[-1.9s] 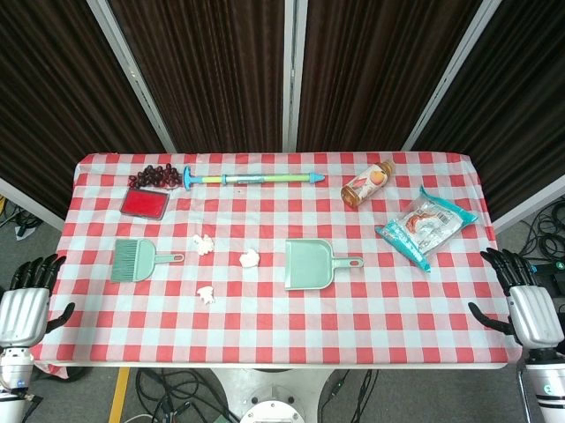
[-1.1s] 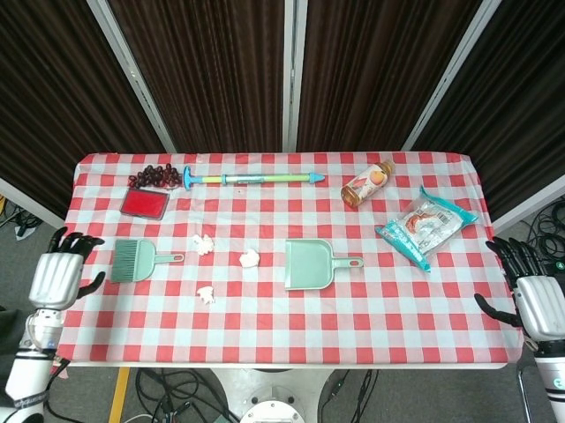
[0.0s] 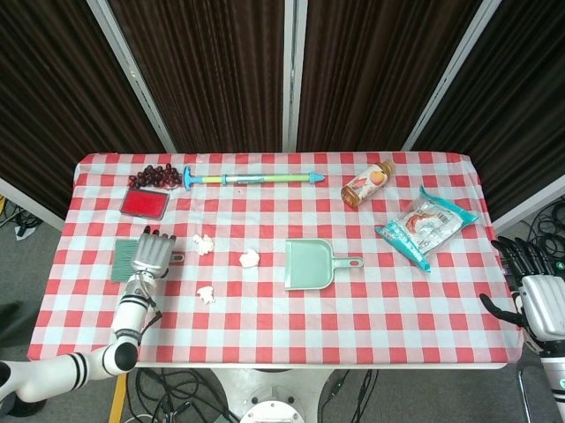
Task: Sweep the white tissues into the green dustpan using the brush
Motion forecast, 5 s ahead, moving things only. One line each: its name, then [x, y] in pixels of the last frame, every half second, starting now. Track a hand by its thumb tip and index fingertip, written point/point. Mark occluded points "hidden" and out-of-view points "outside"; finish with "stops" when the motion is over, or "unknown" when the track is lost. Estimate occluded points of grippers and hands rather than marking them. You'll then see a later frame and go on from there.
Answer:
green hand brush: [143, 260] [143, 260] [143, 260] [144, 263] [148, 260] [150, 264] [149, 268] [150, 268] [152, 266] [164, 257] [185, 249]
green dustpan: [318, 263] [318, 263] [318, 263] [318, 263] [318, 263] [318, 263] [318, 263] [318, 263] [316, 273] [307, 262] [303, 258]
left robot hand: [168, 264]/[175, 238] [168, 263]/[172, 240] [169, 263]/[174, 241] [170, 260]/[174, 241] [167, 258]/[170, 241] [168, 263]/[170, 248] [167, 268]/[170, 252] [169, 267]/[171, 252] [170, 265]/[173, 250] [180, 254]/[183, 239] [200, 247]/[202, 231]
right robot hand: [481, 295]/[492, 241] [484, 297]/[496, 244] [485, 298]/[497, 245] [486, 299]/[499, 246] [458, 292]/[458, 250] [399, 276]/[390, 246] [363, 272]/[353, 247] [350, 272]/[340, 248] [345, 269]/[335, 248] [338, 263]/[329, 239] [332, 258]/[323, 236]

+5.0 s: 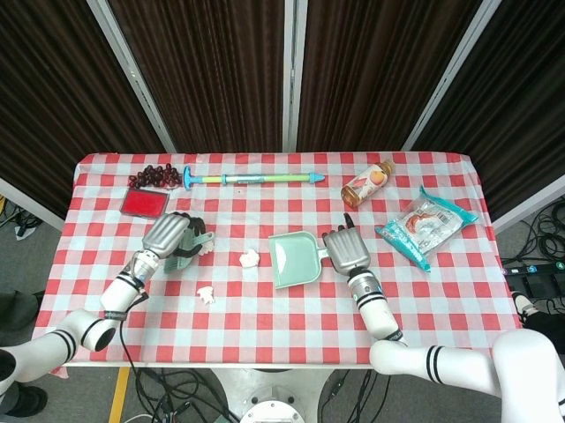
green hand brush: [185, 249] [218, 253] [247, 263] [253, 263] [236, 264] [200, 272] [218, 280] [240, 281] [257, 279] [264, 269] [246, 264]
green dustpan: [303, 258] [295, 259] [290, 259] [288, 264] [286, 268] [286, 272] [286, 275] [280, 278] [276, 278] [275, 273] [279, 263]
crumpled white tissue: [205, 245] [232, 254] [254, 263] [265, 270] [273, 276] [275, 279] [276, 285] [275, 287] [276, 283] [280, 276] [273, 258]
crumpled white tissue: [250, 258] [250, 258] [262, 263] [279, 273] [290, 280] [292, 283] [292, 286] [286, 288] [284, 284] [285, 278] [286, 264]
crumpled white tissue: [206, 294] [206, 294] [206, 294] [206, 294] [206, 294] [206, 294] [222, 296] [266, 291] [268, 287] hidden [263, 267]
left robot hand: [200, 247]/[202, 231] [232, 251]/[234, 236] [260, 256]/[261, 241] [263, 255]/[265, 240] [246, 257]/[246, 241] [212, 266]/[210, 251] [230, 274]/[228, 259] [253, 275]/[252, 260] [272, 271]/[269, 256] [280, 263]/[277, 247] [260, 259]/[258, 243]
right robot hand: [332, 258]/[323, 236] [322, 259]/[314, 237] [317, 259]/[309, 237] [315, 264]/[307, 241] [314, 267]/[307, 244] [315, 269]/[307, 247] [312, 269]/[303, 249] [303, 271]/[295, 252] [302, 271]/[293, 251] [303, 271]/[295, 249] [310, 263]/[302, 240]

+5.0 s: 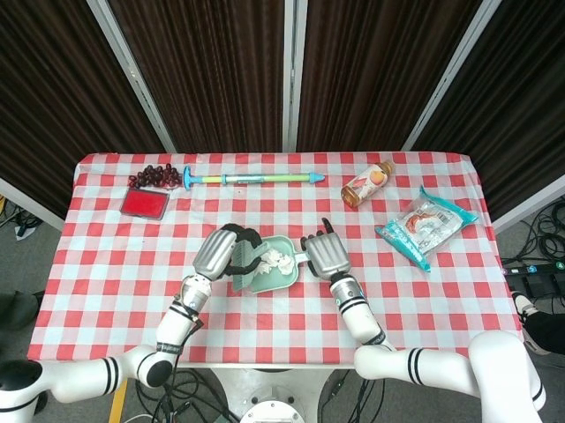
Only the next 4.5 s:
green hand brush: [246, 264] [225, 258] [207, 254] [214, 261] [243, 267] [261, 264] [264, 255] [226, 244] [204, 248] [201, 249]
crumpled white tissue: [263, 267] [262, 274] [261, 277] [260, 278] [263, 279] hidden [276, 274] stops
left robot hand: [260, 259]/[258, 243] [238, 253]/[237, 239] [220, 248]/[218, 234] [224, 254]/[222, 238] [254, 261]/[252, 246] [274, 259]/[272, 243] [277, 250]/[275, 234] [241, 239]/[240, 223] [203, 245]/[208, 218] [123, 259]/[124, 227]
right robot hand: [310, 263]/[302, 240] [312, 266]/[304, 239] [329, 263]/[319, 226] [365, 263]/[356, 220] [389, 263]/[384, 218] [394, 263]/[391, 218] [397, 262]/[395, 217] [400, 262]/[398, 217] [409, 263]/[408, 218] [438, 268]/[438, 225]

